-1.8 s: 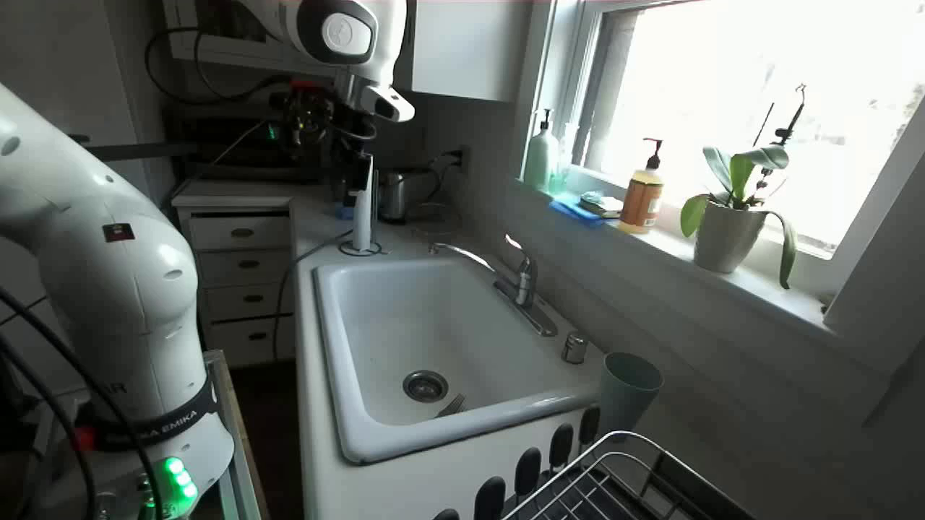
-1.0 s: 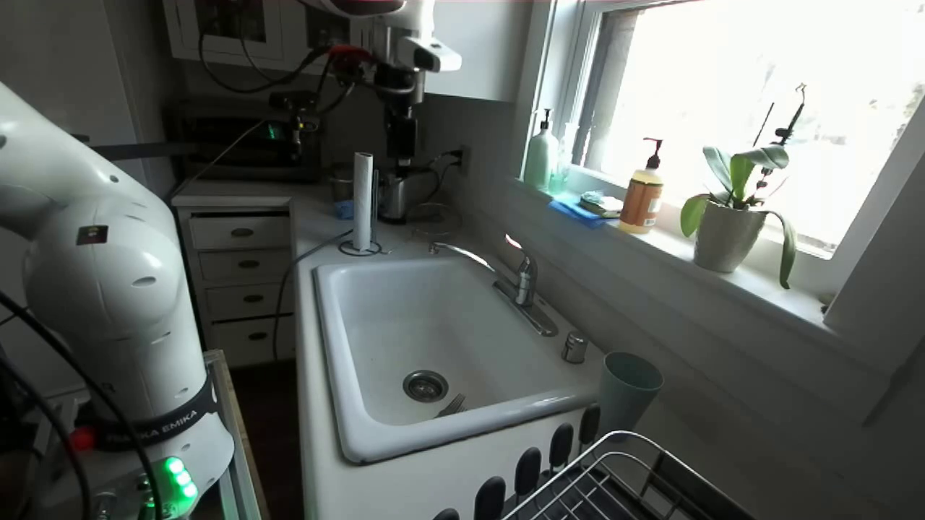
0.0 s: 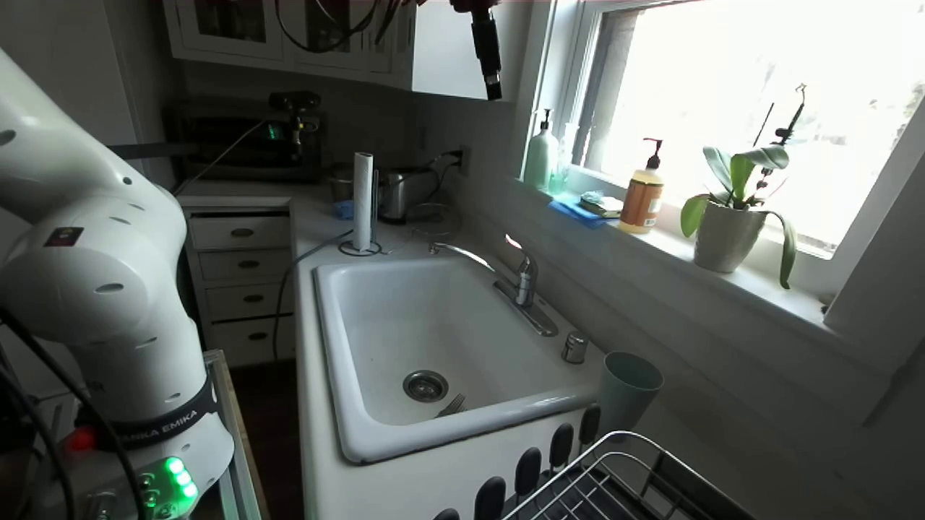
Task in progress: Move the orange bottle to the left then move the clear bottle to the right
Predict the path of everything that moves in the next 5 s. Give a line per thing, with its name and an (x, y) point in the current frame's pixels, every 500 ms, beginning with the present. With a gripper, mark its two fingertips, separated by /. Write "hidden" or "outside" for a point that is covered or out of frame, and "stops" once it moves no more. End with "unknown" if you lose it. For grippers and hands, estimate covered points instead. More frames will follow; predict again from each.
gripper: (498, 99)/(493, 82) (573, 86)/(565, 73) (633, 112)/(619, 104) (647, 112)/(630, 104) (651, 115)/(635, 107) (656, 140)/(640, 129) (663, 140)/(645, 127) (666, 149)/(648, 136) (662, 153)/(653, 147) (663, 152)/(659, 150) (663, 146)/(660, 144)

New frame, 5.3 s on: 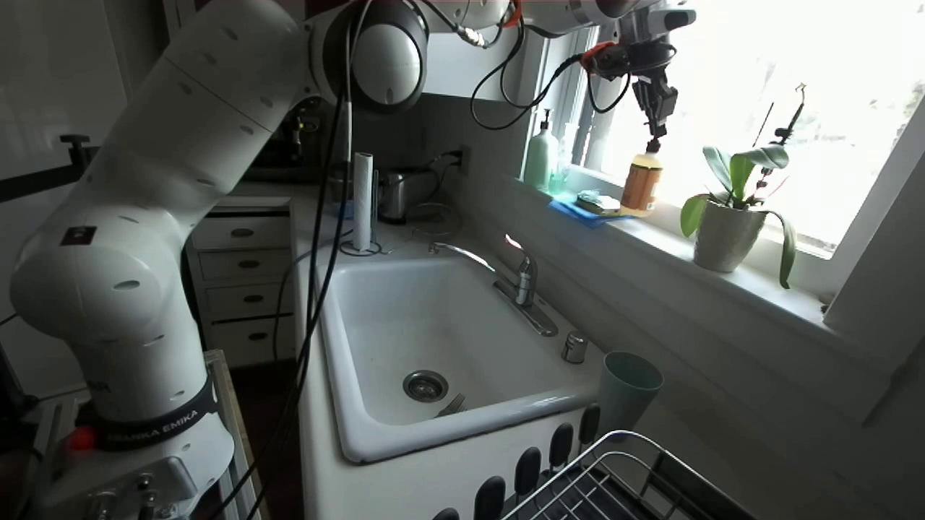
orange soap bottle: (643, 178) (633, 165) (615, 162) (594, 163) (582, 163) (580, 168) stops
gripper: (661, 136)/(657, 134) (651, 124)/(648, 122) (630, 122)/(627, 120) (610, 124)/(606, 121) (598, 126)/(595, 123) (595, 132)/(592, 129) (605, 132)/(602, 130) (608, 137)/(602, 133) (615, 129)/(599, 117) (599, 119)/(584, 100) (581, 120)/(575, 100)

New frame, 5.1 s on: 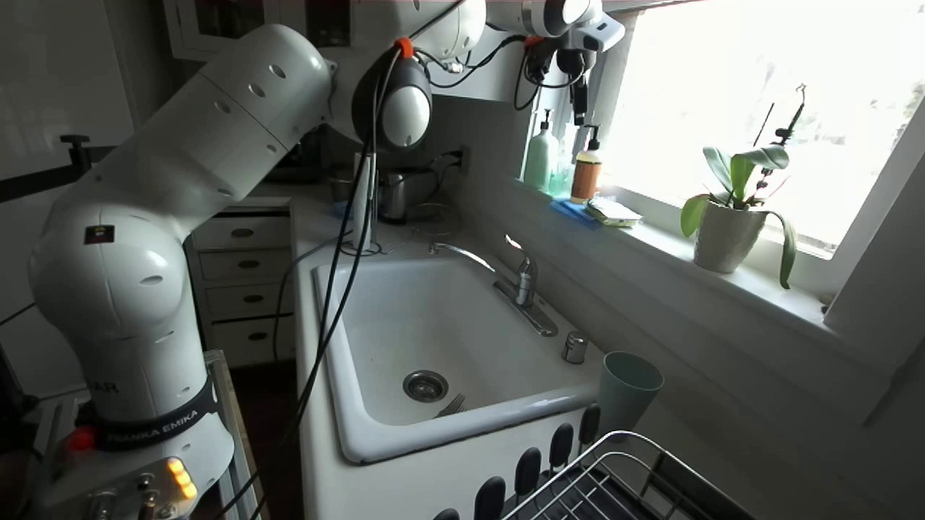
gripper: (579, 123)/(575, 102) (566, 136)/(569, 117) (564, 136)/(566, 117) (570, 137)/(563, 117) (574, 136)/(557, 119) (576, 146)/(555, 131) (578, 150)/(555, 136) (583, 146)/(556, 134) (580, 150)/(556, 139) (574, 151)/(557, 142) (569, 151)/(560, 147)

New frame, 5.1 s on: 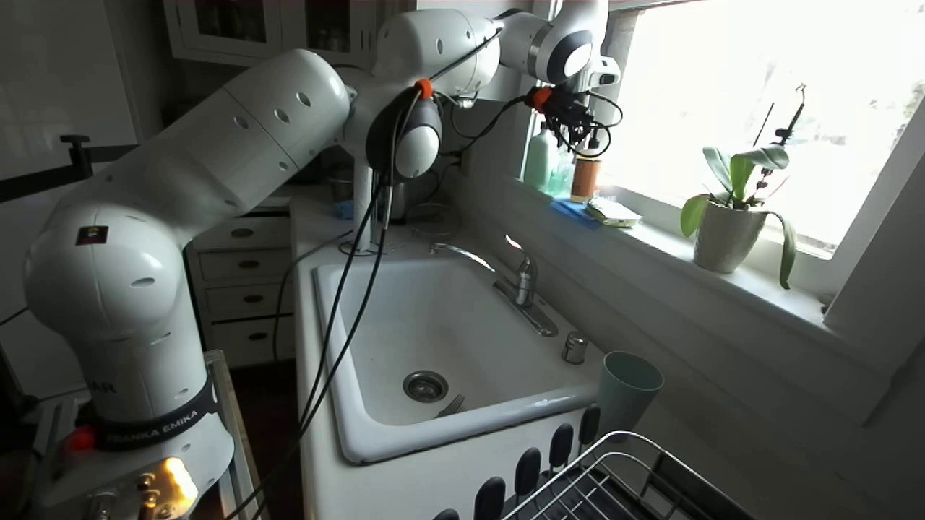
clear bottle with green liquid: (561, 168) (560, 164) (558, 159) (551, 160) (555, 162) (572, 159) (597, 161) (638, 181) (654, 203) stops
gripper: (569, 151)/(560, 147) (569, 147)/(560, 143) (571, 138)/(561, 134) (565, 142)/(555, 138) (555, 147)/(545, 142) (570, 136)/(559, 131) (617, 133)/(605, 128) (664, 150)/(651, 145) (674, 180)/(662, 174) (671, 186)/(653, 176) (659, 169)/(628, 153)

